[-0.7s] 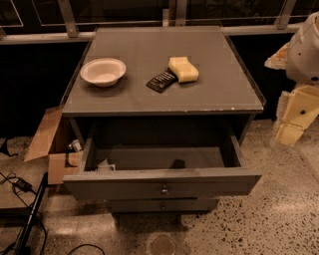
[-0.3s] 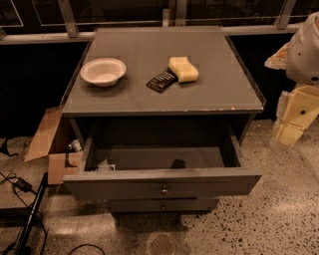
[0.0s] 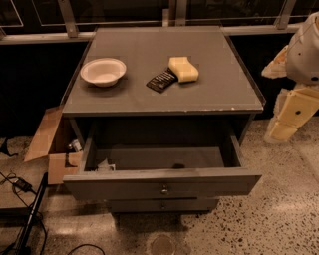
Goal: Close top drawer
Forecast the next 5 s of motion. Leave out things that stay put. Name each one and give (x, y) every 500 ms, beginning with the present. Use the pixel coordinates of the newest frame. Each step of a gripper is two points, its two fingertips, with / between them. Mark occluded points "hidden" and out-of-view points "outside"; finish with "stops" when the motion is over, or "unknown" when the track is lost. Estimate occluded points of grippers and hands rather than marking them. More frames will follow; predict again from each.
robot gripper: (263, 74)/(269, 140) (255, 104)/(256, 129) (247, 139)/(247, 144) (237, 172)/(237, 177) (233, 188)/(232, 193) (232, 195)/(231, 200) (230, 202)/(229, 208) (230, 201)/(229, 208) (225, 201)/(225, 207) (217, 198)/(216, 203) (206, 189)/(205, 194)

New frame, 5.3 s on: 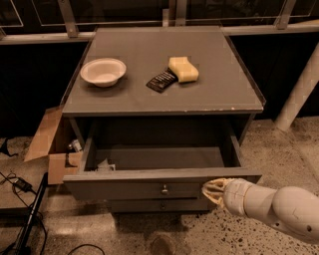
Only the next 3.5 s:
grey top drawer: (162, 162) (162, 159) (162, 155) (162, 150) (161, 147) (161, 145) stops
robot gripper: (203, 186)/(202, 191) (202, 180)/(201, 185) (201, 173)/(200, 177) (197, 164)/(196, 168) (193, 159)/(192, 163) (189, 155)/(188, 159) (184, 151)/(183, 155) (193, 170)/(192, 176)

